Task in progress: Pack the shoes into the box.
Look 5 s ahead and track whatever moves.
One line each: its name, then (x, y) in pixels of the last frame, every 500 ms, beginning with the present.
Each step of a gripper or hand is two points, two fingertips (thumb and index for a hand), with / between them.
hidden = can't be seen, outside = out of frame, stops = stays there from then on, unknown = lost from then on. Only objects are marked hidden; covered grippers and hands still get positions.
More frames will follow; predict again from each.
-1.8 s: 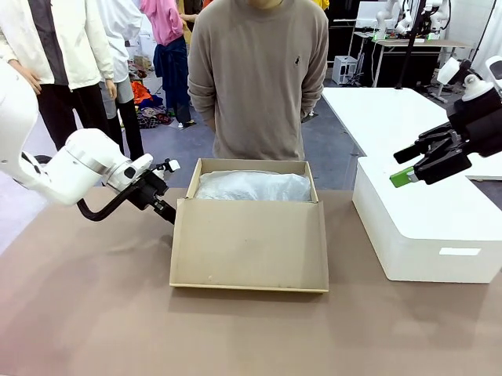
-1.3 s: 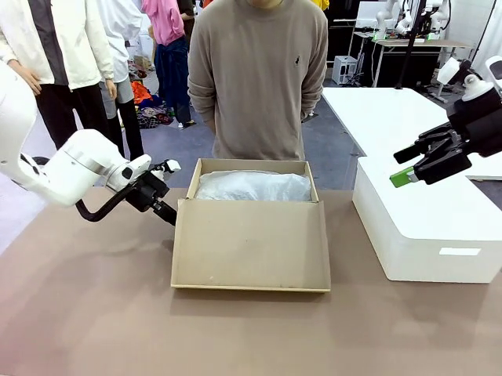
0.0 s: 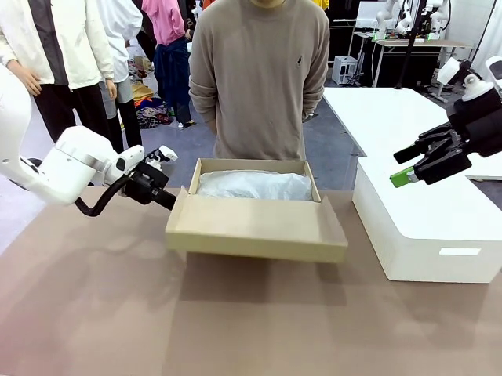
tan cardboard shoebox: (255, 211) (257, 187) (257, 177) (256, 187) (254, 196) stops
robot's left gripper: (197, 218)/(197, 218) (197, 203)/(197, 203) (200, 182)/(200, 182) (198, 170)/(198, 170) (195, 170)/(195, 170) (195, 170)/(195, 170) (195, 170)/(195, 170) (188, 164)/(187, 163) (156, 165)/(156, 159) (123, 173)/(124, 160) (102, 186)/(97, 167)
robot's right gripper: (395, 161)/(391, 181) (395, 161)/(391, 181) (395, 161)/(391, 181) (395, 161)/(391, 181) (395, 161)/(391, 181) (395, 161)/(391, 181) (395, 161)/(391, 181) (395, 161)/(391, 181) (395, 161)/(391, 181) (377, 147)/(376, 160) (339, 141)/(338, 144)

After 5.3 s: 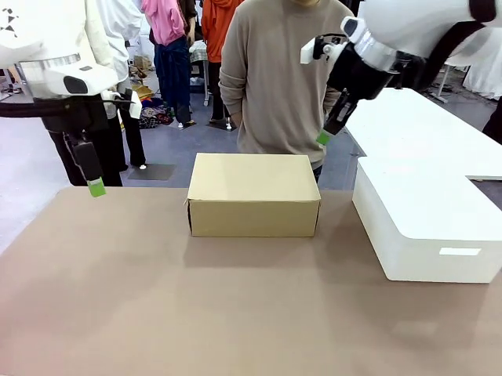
hand on the right: outside outside outside outside outside outside outside outside outside (315, 174)/(317, 182) (328, 188)/(336, 193)
robot's right gripper: (320, 142)/(320, 142) (316, 142)/(316, 142) (315, 142)/(315, 142) (289, 143)/(289, 143) (269, 149)/(269, 149) (260, 158)/(260, 158) (260, 169)/(260, 169) (261, 174)/(261, 174) (260, 162)/(260, 162) (266, 152)/(266, 152) (284, 158)/(284, 158)

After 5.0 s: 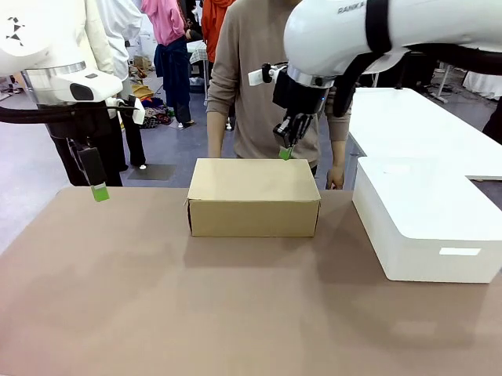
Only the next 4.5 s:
tan cardboard shoebox: (254, 198) (254, 198) (253, 195) (268, 180) (350, 123) (415, 88) (410, 129) stops
hand on the left: outside (194, 145)/(184, 154) (196, 152)/(185, 166) (218, 150)/(208, 168) (315, 93)/(319, 105) (387, 63)/(402, 72) (371, 129)/(383, 143) (369, 137)/(377, 152) (317, 151)/(317, 162) (266, 164)/(257, 173)
hand on the right: (328, 188)/(336, 193) (321, 175)/(330, 179) (314, 167)/(323, 177) (308, 162)/(317, 182) outside outside outside outside outside (362, 96)/(373, 99)
robot's right gripper: (284, 158)/(284, 158) (319, 170)/(315, 173) (354, 183)/(340, 196) (372, 191)/(353, 210) stops

